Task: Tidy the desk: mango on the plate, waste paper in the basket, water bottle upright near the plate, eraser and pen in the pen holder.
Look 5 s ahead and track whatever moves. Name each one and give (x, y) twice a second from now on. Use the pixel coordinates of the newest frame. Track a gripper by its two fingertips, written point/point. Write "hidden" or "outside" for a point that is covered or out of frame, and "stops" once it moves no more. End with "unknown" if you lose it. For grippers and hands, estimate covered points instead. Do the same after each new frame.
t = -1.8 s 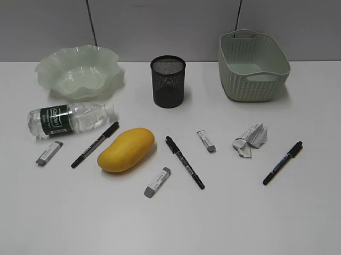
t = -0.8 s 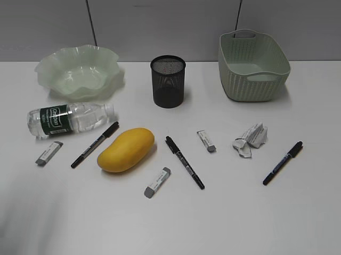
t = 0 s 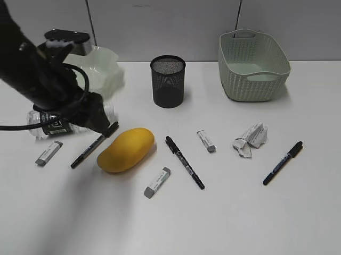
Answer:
yellow mango: (126, 150) (126, 149) (126, 127) (125, 101) (85, 41) (74, 55) (82, 71) (84, 70) stops
robot's left gripper: (77, 119)/(103, 128) (106, 140)/(129, 155) (113, 152)/(133, 169) (113, 113)/(131, 126) (61, 26)/(84, 32) (68, 69)/(89, 73) (67, 63)/(91, 66) (43, 49)/(68, 51) (15, 65)/(43, 66) outside outside

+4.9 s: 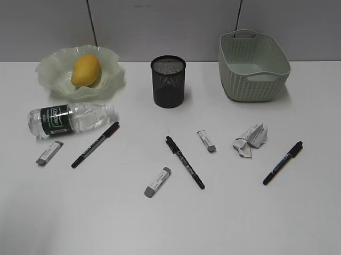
crumpled white paper: (250, 140) (250, 140) (250, 140) (250, 140) (250, 140) (250, 140) (252, 123) (255, 81) (259, 39) (259, 34) (257, 54)
robot's right gripper: outside outside outside outside (291, 105)/(319, 112) (250, 121)/(274, 128) (244, 127)/(263, 133) (251, 120)/(255, 121) (250, 37)/(254, 38) (247, 11)/(250, 10) (231, 30)/(253, 26)

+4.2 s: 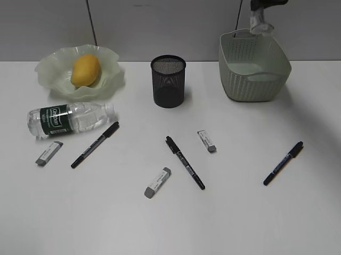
crumpled white paper: (261, 22) (258, 42) (256, 62) (254, 78) stops
robot's left gripper: outside outside outside outside outside outside outside outside outside outside/(7, 81) (33, 83)/(52, 93)
robot's right gripper: (254, 7)/(257, 7) (240, 19)/(247, 18) (234, 35)/(258, 31) (264, 71)/(292, 64) (259, 66)/(289, 62) (330, 92)/outside outside outside stops

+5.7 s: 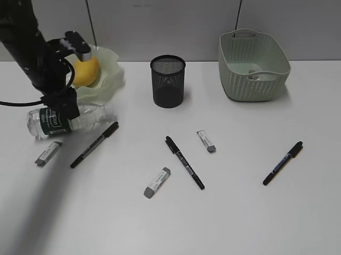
clear water bottle with green label: (70, 119) (70, 120) (71, 121) (66, 106) (36, 63) (6, 53) (4, 64) (25, 73) (31, 80) (37, 87) (37, 97)
robot's left gripper: (64, 100)/(74, 115) (70, 105)/(78, 123) (75, 114)/(81, 131) (71, 100)/(79, 116) (41, 61)/(58, 67) outside/(3, 34) outside/(12, 48) (17, 69)/(42, 65) (27, 88)/(51, 84) (29, 88)/(55, 84) (28, 98)/(57, 94)

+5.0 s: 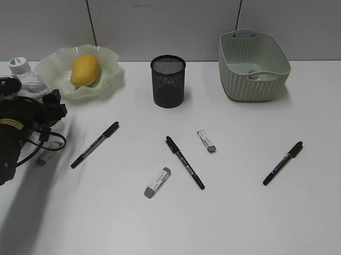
robot's left gripper: (29, 98)/(58, 94) (15, 114)/(49, 112) (15, 142)/(49, 142) outside outside outside stops
robot's right gripper: outside outside outside outside outside outside outside (326, 143)/outside (285, 149)/(313, 153) (279, 146)/(305, 155) (284, 147)/(309, 155)

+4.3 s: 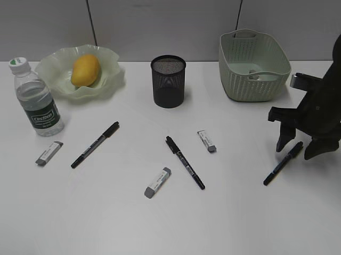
black marker pen: (283, 163) (284, 165) (286, 167) (287, 168) (288, 161) (240, 98) (199, 20) (184, 27) (177, 57) (164, 72) (162, 73)
robot's right gripper: (282, 148)/(307, 155) (280, 151)/(305, 160) (285, 147)/(307, 154) (289, 152)/(298, 155) (289, 149)/(297, 151) (238, 83)/(245, 84) outside (189, 2)/(195, 4) (178, 30)/(185, 31) (175, 33)/(194, 34) (224, 65)/(247, 58)

